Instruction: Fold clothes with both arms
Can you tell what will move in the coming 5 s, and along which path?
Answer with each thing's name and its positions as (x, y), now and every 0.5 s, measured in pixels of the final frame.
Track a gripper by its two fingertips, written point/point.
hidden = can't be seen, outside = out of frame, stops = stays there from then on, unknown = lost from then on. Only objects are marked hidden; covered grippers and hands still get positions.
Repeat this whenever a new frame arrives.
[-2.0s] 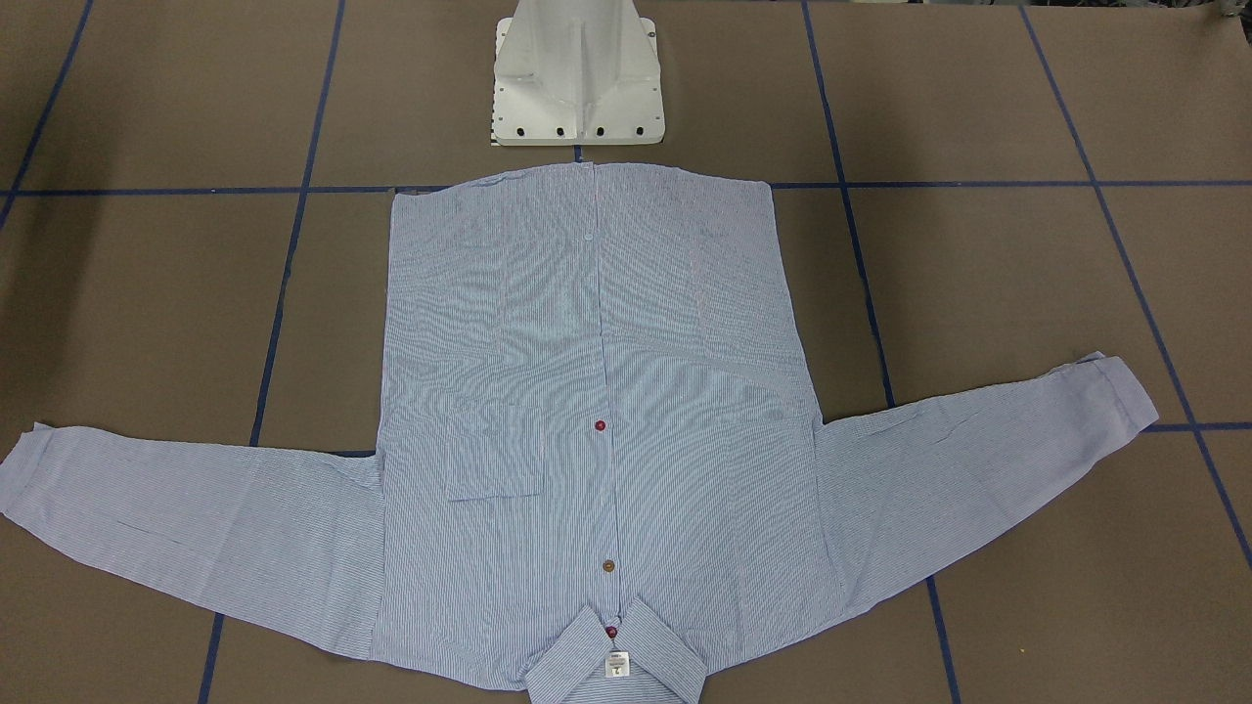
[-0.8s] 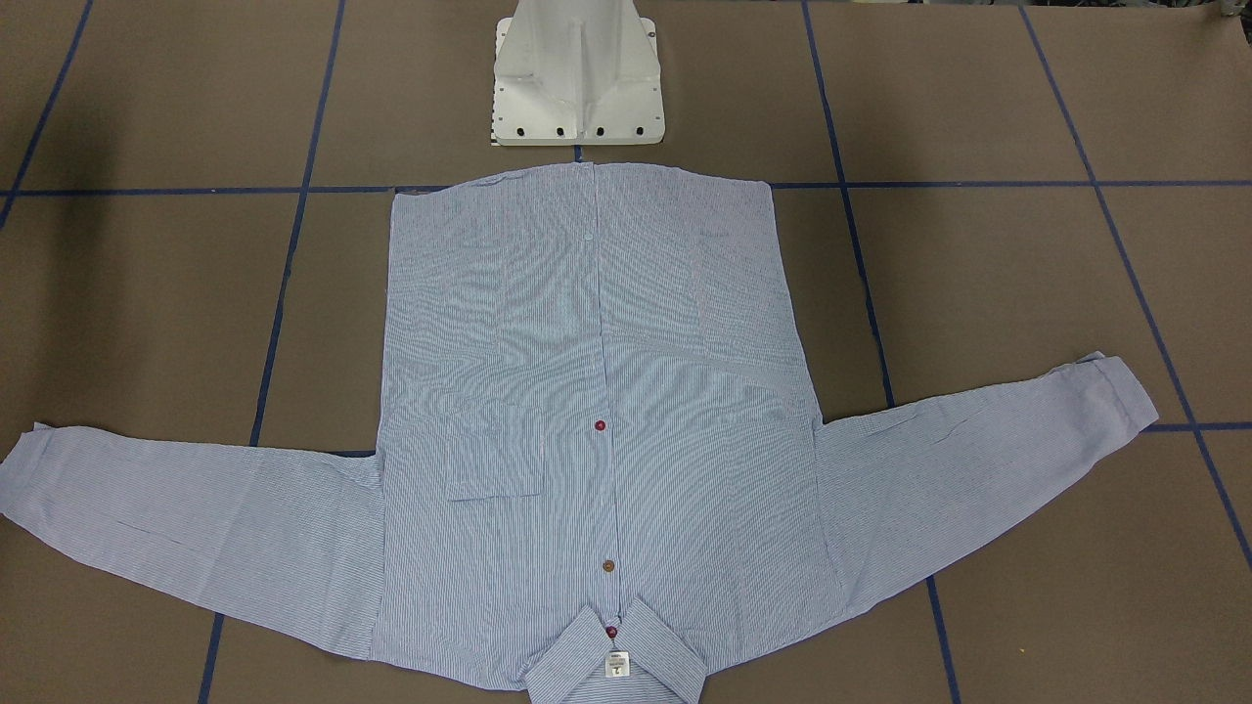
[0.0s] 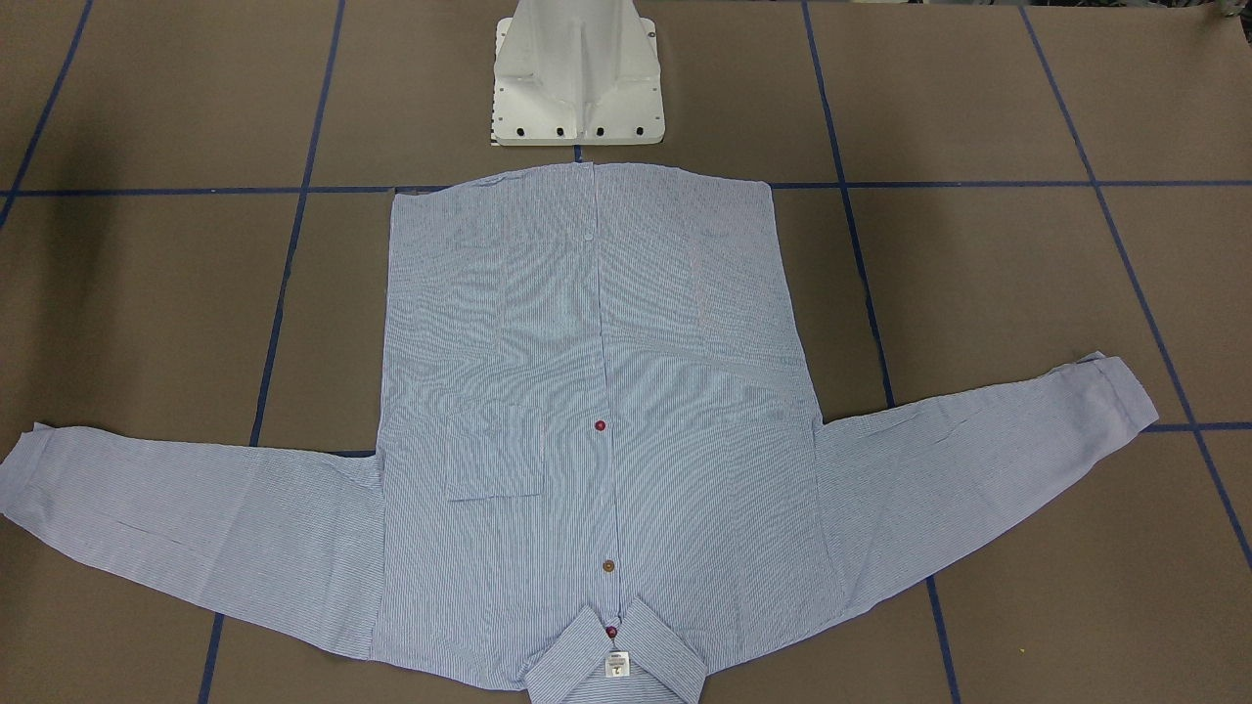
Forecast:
light blue striped shirt: (591, 456) (591, 456) (591, 456) (591, 456) (591, 456) (591, 456) (591, 456) (591, 456) (605, 455) (619, 454) (639, 449)
robot's right gripper: outside outside (40, 410)/outside (50, 436)/outside (49, 438)/outside (47, 440)/(6, 440) (47, 440)/(11, 440) (34, 441)/(32, 441) (57, 436)/(57, 436) (201, 451)/(201, 451) (470, 467)/(469, 467)

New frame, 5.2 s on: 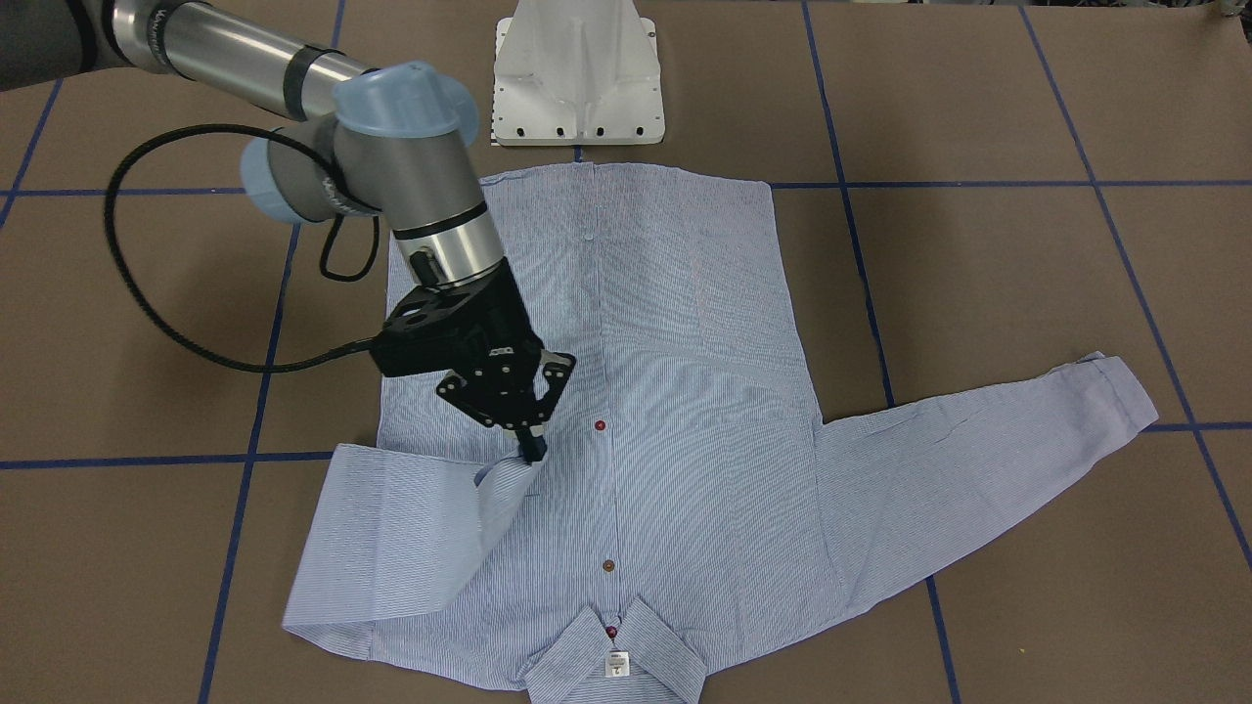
robot's left gripper: outside outside outside outside outside outside/(1217, 285) (1235, 360)/(1156, 338) (1195, 375)/(1127, 360) (1143, 373)/(1092, 362) (1123, 370)/(1081, 361) (1110, 368)/(1095, 365)
robot's right gripper: (535, 460)/(534, 460) (692, 434)/(691, 434) (723, 407)/(719, 407) (753, 398)/(709, 397) (655, 459)/(567, 450) (382, 466)/(279, 478) (71, 417)/outside (4, 384)/outside (1, 373)/outside stops

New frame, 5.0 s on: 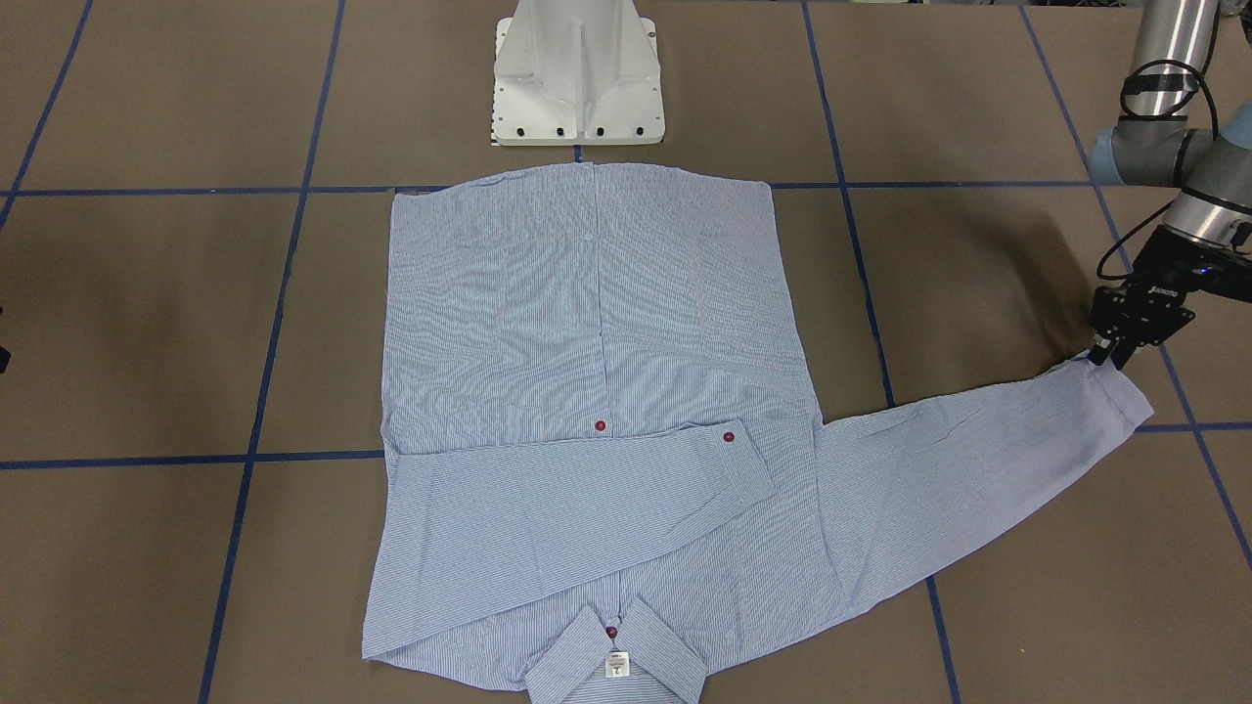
light blue striped shirt: (655, 442) (655, 442) (655, 442) (655, 442) (654, 442) (649, 442) (634, 442) (619, 438) (606, 436) stops
robot's left gripper: (1111, 368)/(1095, 365) (1124, 366)/(1091, 359) (1123, 367)/(1091, 360) (1112, 367)/(1099, 364) (1085, 352)/(1084, 352) (1047, 368)/(1046, 368) (901, 398)/(900, 398) (685, 386)/(684, 385) (587, 360)/(586, 360) (547, 352)/(543, 350) (495, 343)/(466, 333)

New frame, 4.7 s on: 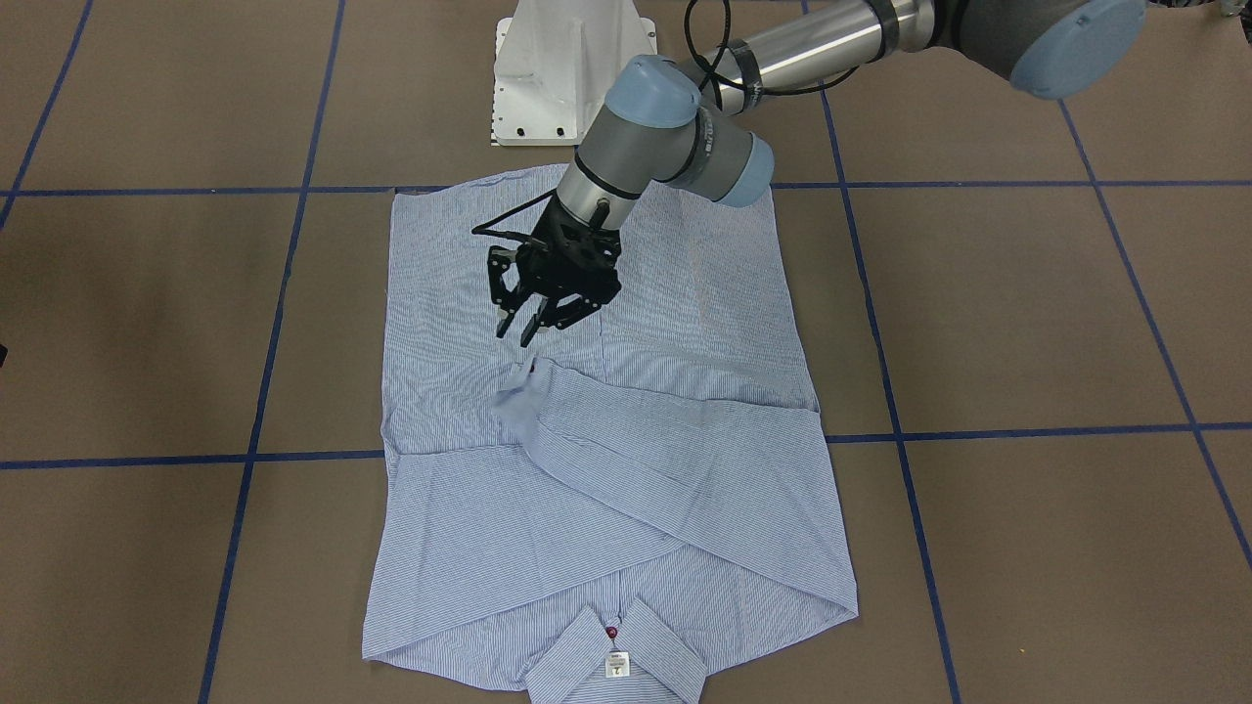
robot's left gripper: (515, 341)/(507, 338) (516, 347)/(463, 329) (600, 290)/(528, 264) (655, 229)/(583, 200) (797, 209)/(729, 186) (832, 192)/(771, 177) (807, 198)/(751, 190) (778, 204)/(750, 201) (775, 204)/(748, 200) (765, 199)/(751, 198) (763, 198)/(756, 197)
robot's right gripper: outside (4, 361)/outside (150, 322)/(56, 329) (329, 247)/(251, 247) (399, 202)/(328, 201) stops

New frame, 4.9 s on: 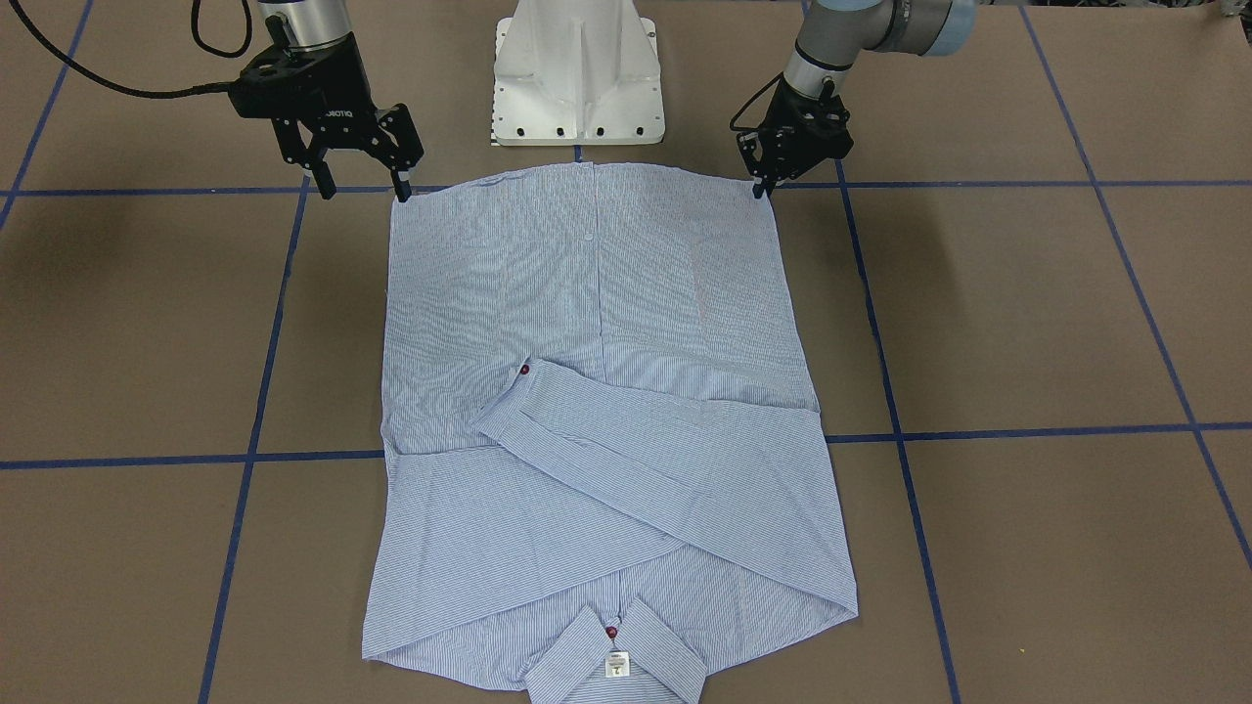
light blue striped shirt: (603, 436) (603, 436) (603, 436) (603, 436) (603, 436) (603, 436) (603, 436) (603, 436) (603, 436) (603, 436) (598, 371)
robot's left gripper: (763, 198)/(756, 198) (758, 196)/(757, 196) (753, 193)/(752, 193) (748, 188)/(747, 188) (749, 190)/(749, 190) (750, 191)/(749, 191) (750, 190)/(749, 190) (751, 190)/(749, 190) (751, 190)/(750, 190) (750, 190)/(749, 189) (742, 142)/(741, 141)
robot's right gripper: (403, 202)/(334, 199) (395, 203)/(326, 199) (391, 199)/(326, 197) (400, 206)/(344, 204) (416, 207)/(373, 206) (419, 215)/(379, 214) (419, 214)/(386, 213) (415, 213)/(382, 212) (408, 212)/(395, 211) (408, 204)/(406, 204) (393, 161)/(392, 161)

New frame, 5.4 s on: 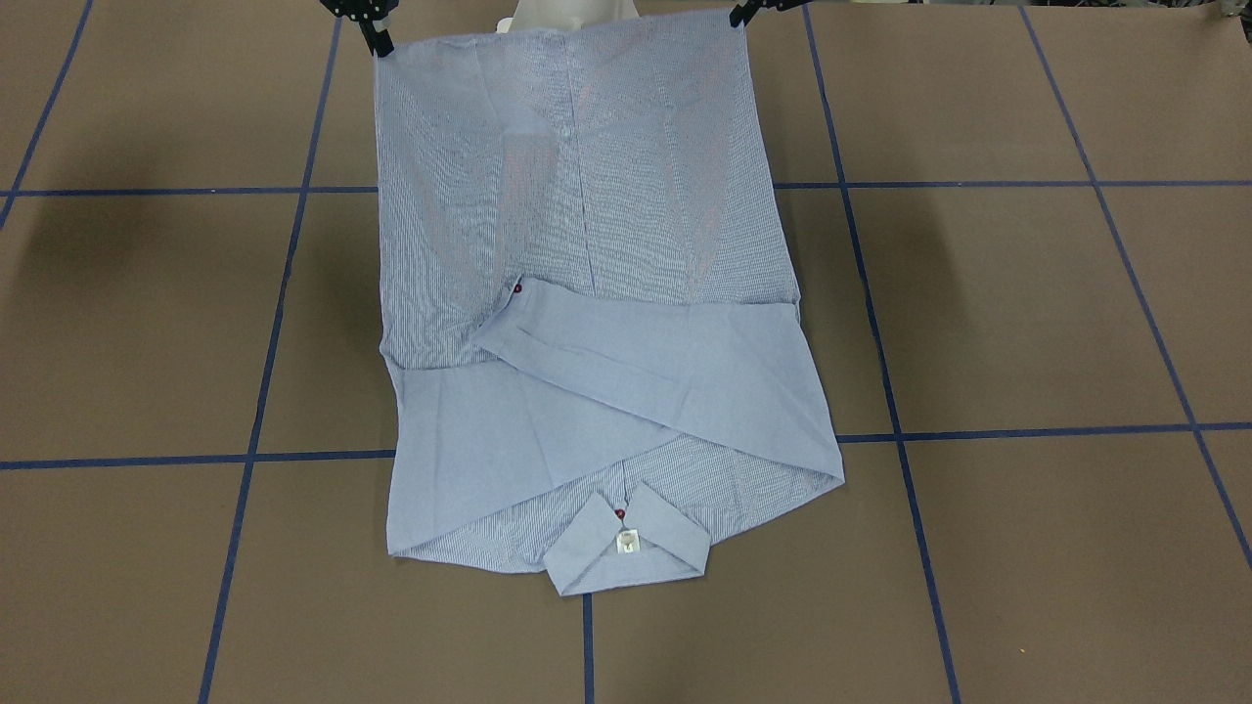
light blue striped shirt: (593, 301) (598, 321) (604, 341) (610, 360) (612, 364) (614, 367) (613, 372) stops
robot's left gripper: (735, 31)/(734, 31) (768, 9)/(767, 9) (786, 120)/(785, 120) (791, 265)/(790, 265) (795, 312)/(793, 312) (803, 353)/(801, 353) (812, 366)/(810, 366) (833, 378)/(832, 378) (850, 386)/(827, 382) (878, 363)/(808, 342) (848, 299)/(788, 279)
robot's right gripper: (385, 61)/(383, 61) (374, 39)/(372, 39) (374, 130)/(372, 129) (388, 292)/(386, 292) (399, 380)/(397, 379) (410, 438)/(408, 438) (400, 449)/(398, 449) (401, 454)/(399, 454) (414, 454)/(385, 451) (417, 440)/(342, 436) (407, 436)/(329, 432)

